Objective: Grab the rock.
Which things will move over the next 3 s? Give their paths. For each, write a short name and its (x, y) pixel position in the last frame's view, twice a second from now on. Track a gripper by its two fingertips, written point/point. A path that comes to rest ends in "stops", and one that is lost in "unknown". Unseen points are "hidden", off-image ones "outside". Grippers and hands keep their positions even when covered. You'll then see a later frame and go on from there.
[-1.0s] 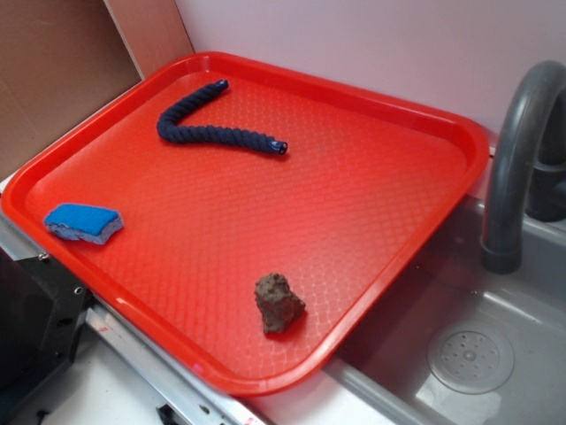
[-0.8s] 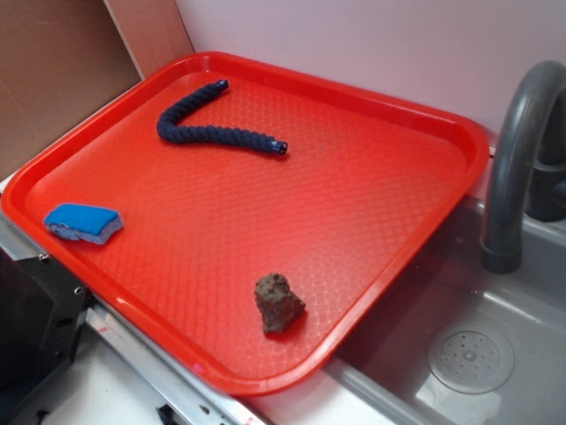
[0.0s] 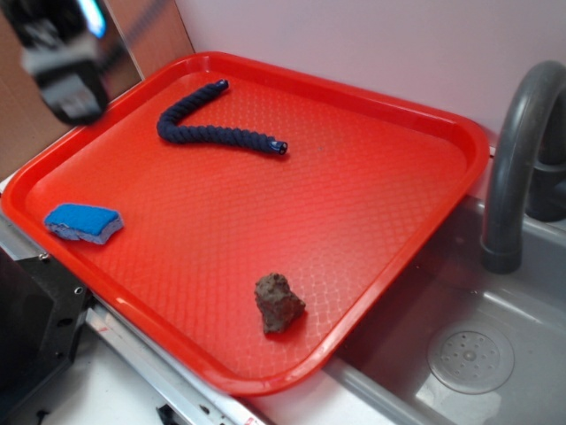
brown rock: (279, 303) (279, 303) (279, 303) (275, 295) (255, 253) (235, 212) (223, 187)
robot's right gripper: (91, 56)/(84, 122) (210, 166)/(171, 246) (257, 230)/(219, 304) (270, 259)/(230, 331) (274, 270)/(243, 329) (261, 270)/(243, 315) (157, 112)/(167, 145)

